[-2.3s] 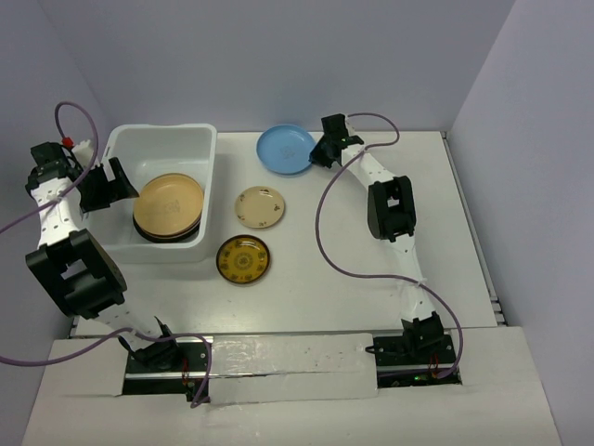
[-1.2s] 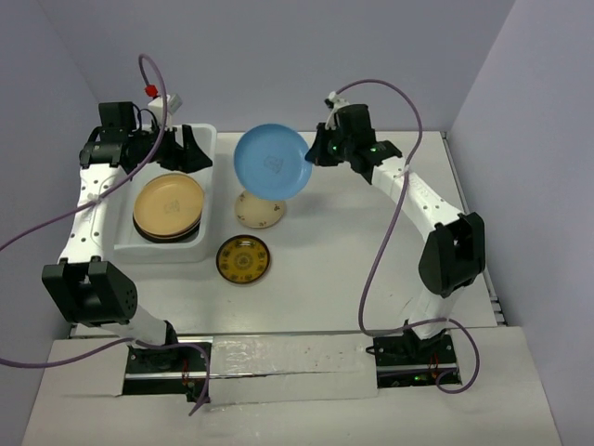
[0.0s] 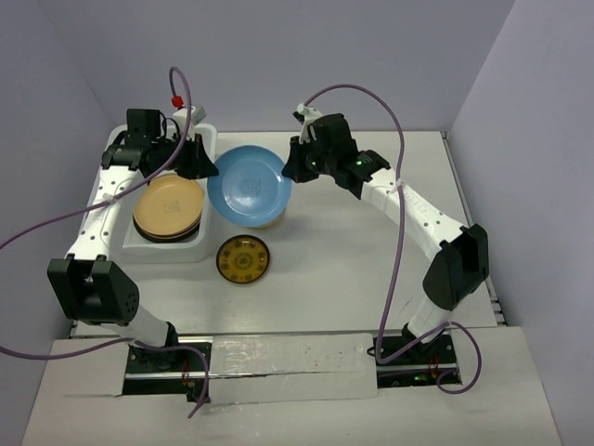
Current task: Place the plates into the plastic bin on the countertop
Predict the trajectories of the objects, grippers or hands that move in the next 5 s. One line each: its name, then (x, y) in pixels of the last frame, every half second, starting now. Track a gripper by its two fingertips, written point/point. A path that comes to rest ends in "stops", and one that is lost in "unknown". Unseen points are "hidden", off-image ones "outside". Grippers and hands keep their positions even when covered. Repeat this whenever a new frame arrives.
blue plate: (250, 186) (167, 167) (167, 185) (166, 200) stops
yellow patterned plate with dark rim: (243, 259) (243, 259) (243, 259) (243, 259) (243, 259) (249, 260) (256, 251) (252, 232) (250, 227) (226, 210) (162, 185)
robot's left gripper: (218, 171)/(218, 171) (133, 167)/(133, 167) (121, 193)/(121, 193) (134, 194)/(139, 193) (121, 189)/(147, 183) (119, 159)/(146, 156) (160, 158)/(185, 164) (229, 190)/(240, 202) (236, 205)/(240, 209) (209, 189)/(209, 189) (137, 177)/(137, 177)
robot's right gripper: (283, 172)/(283, 172) (265, 174)/(290, 167) (268, 192)/(288, 189) (271, 213)/(287, 212) (267, 235)/(277, 234) (260, 251)/(260, 251) (280, 238)/(280, 238) (274, 216)/(274, 216) (273, 212)/(273, 212) (260, 204)/(274, 201) (274, 199)/(289, 202)

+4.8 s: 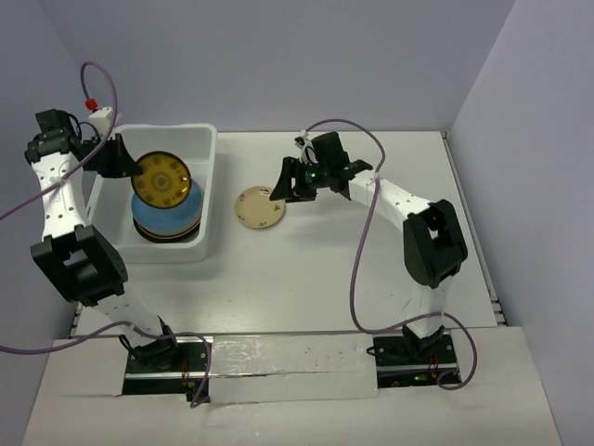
yellow patterned plate with dark rim: (162, 179) (163, 197) (164, 202) (166, 204) (166, 204) (166, 204) (166, 204) (166, 204) (166, 204) (166, 204) hidden
small cream plate: (260, 207) (260, 207) (258, 207) (256, 206) (264, 189) (256, 196) (254, 197) (242, 194) (180, 184) (169, 200) (170, 204)
robot's left gripper: (143, 170)/(143, 170) (127, 182)/(147, 180) (123, 175)/(148, 172) (121, 159)/(147, 158) (157, 152)/(178, 157) (226, 175)/(240, 183) (229, 178)/(240, 184) (233, 183)/(233, 183) (149, 179)/(149, 179) (143, 194)/(152, 193) (153, 146)/(182, 150)
robot's right gripper: (270, 198)/(285, 200) (272, 195)/(287, 198) (276, 202)/(287, 205) (277, 204)/(277, 204) (289, 193)/(289, 193) (276, 186)/(276, 186) (278, 186)/(278, 186) (271, 189)/(286, 186) (285, 179)/(306, 177) (309, 175)/(332, 174) (350, 158)/(378, 159)

